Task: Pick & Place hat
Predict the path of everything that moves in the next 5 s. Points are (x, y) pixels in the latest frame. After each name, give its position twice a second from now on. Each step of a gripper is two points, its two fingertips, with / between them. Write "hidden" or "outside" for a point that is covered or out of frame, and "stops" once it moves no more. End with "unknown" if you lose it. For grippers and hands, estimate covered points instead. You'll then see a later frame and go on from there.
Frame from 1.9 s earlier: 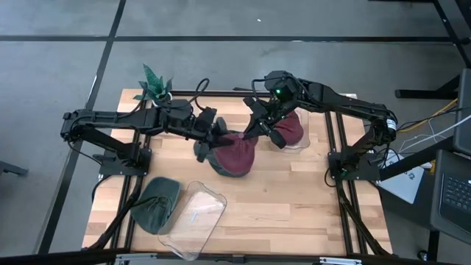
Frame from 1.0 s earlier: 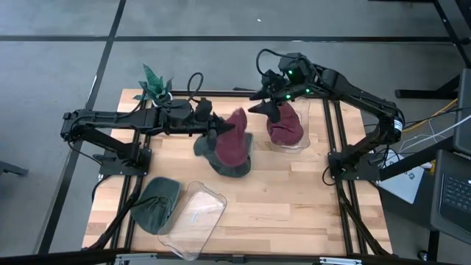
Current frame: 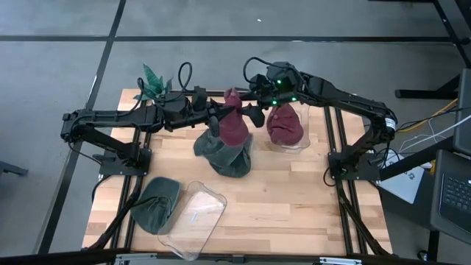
maroon cap: (233, 120) (225, 116) (230, 122) (240, 120) (253, 120) (269, 121) (287, 120) (295, 120) (293, 121) (290, 122) (289, 122)
robot's left gripper: (234, 106)/(234, 106) (235, 107)/(235, 107) (235, 110)/(235, 110) (235, 111)/(236, 114) (236, 112)/(238, 120) stops
robot's right gripper: (236, 110)/(239, 99) (230, 110)/(233, 101) (235, 110)/(235, 109) (248, 109)/(248, 108) (262, 108)/(262, 108) (278, 112)/(278, 112) (295, 110)/(295, 109) (303, 110)/(303, 110) (299, 113)/(299, 112) (290, 111)/(290, 110) (295, 109)/(295, 108)

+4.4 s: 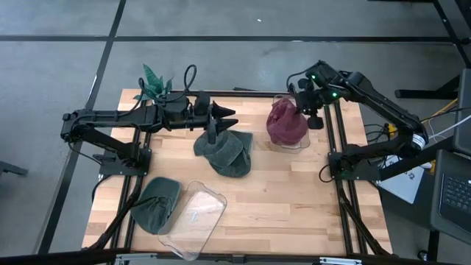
robot's right gripper: (294, 113)/(294, 112) (292, 111)/(292, 111) (297, 109)/(297, 109) (299, 116)/(299, 116) (299, 115)/(300, 115) (301, 117)/(301, 117) (300, 112)/(301, 108) (306, 114)/(306, 103) (296, 128)/(294, 118) (287, 138)/(284, 128) (287, 136)/(284, 127)

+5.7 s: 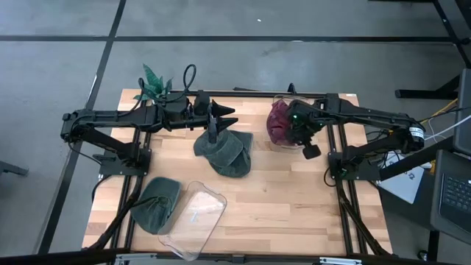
robot's left gripper: (235, 110)/(237, 119) (235, 110)/(237, 119) (234, 111)/(237, 119) (220, 110)/(223, 119) (198, 125)/(198, 134) (186, 129)/(186, 137) (186, 138)/(186, 147) (188, 151)/(186, 159) stops
robot's right gripper: (291, 144)/(290, 144) (284, 143)/(283, 141) (282, 144)/(281, 137) (291, 135)/(292, 125) (295, 130)/(298, 122) (294, 130)/(298, 123) (295, 131)/(300, 126) (298, 133)/(303, 128) (301, 132)/(306, 125) (319, 138)/(320, 127) (320, 131)/(318, 120)

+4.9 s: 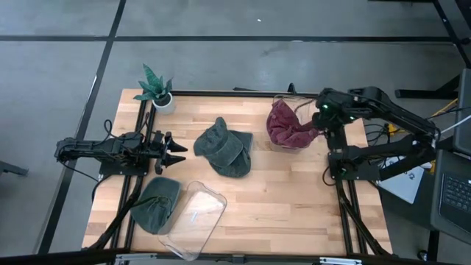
robot's right gripper: (321, 134)/(319, 123) (316, 132)/(313, 122) (319, 137)/(318, 130) (320, 126)/(320, 126) (307, 110)/(307, 110) (309, 107)/(309, 107) (306, 109)/(306, 109) (300, 108)/(300, 108) (298, 117)/(296, 111) (312, 115)/(313, 105) (299, 129)/(299, 129)

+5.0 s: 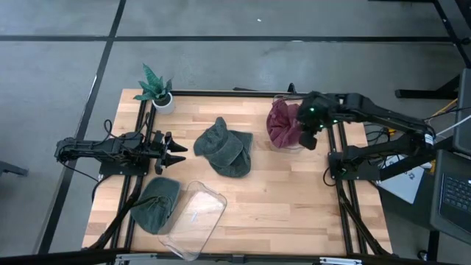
robot's right gripper: (299, 129)/(299, 129) (282, 128)/(282, 128) (282, 131)/(282, 131) (283, 128)/(283, 127) (300, 137)/(300, 137) (304, 155)/(304, 155) (299, 170)/(299, 169) (284, 180)/(282, 173) (262, 179)/(263, 171) (244, 176)/(249, 170) (240, 166)/(244, 163)

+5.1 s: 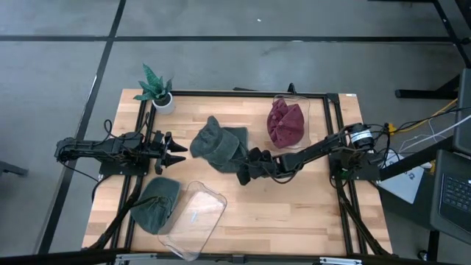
dark green cap: (229, 150) (229, 150) (229, 150) (229, 150) (229, 150) (229, 150) (229, 150) (229, 150) (229, 151) (235, 148) (237, 144)
robot's right gripper: (240, 165)/(242, 163) (247, 160)/(247, 160) (250, 149)/(250, 148) (247, 173)/(252, 169) (240, 166)/(247, 161) (244, 169)/(251, 164) (246, 158)/(254, 153) (244, 159)/(248, 156) (243, 160)/(244, 160) (249, 139)/(249, 139) (236, 138)/(236, 138)

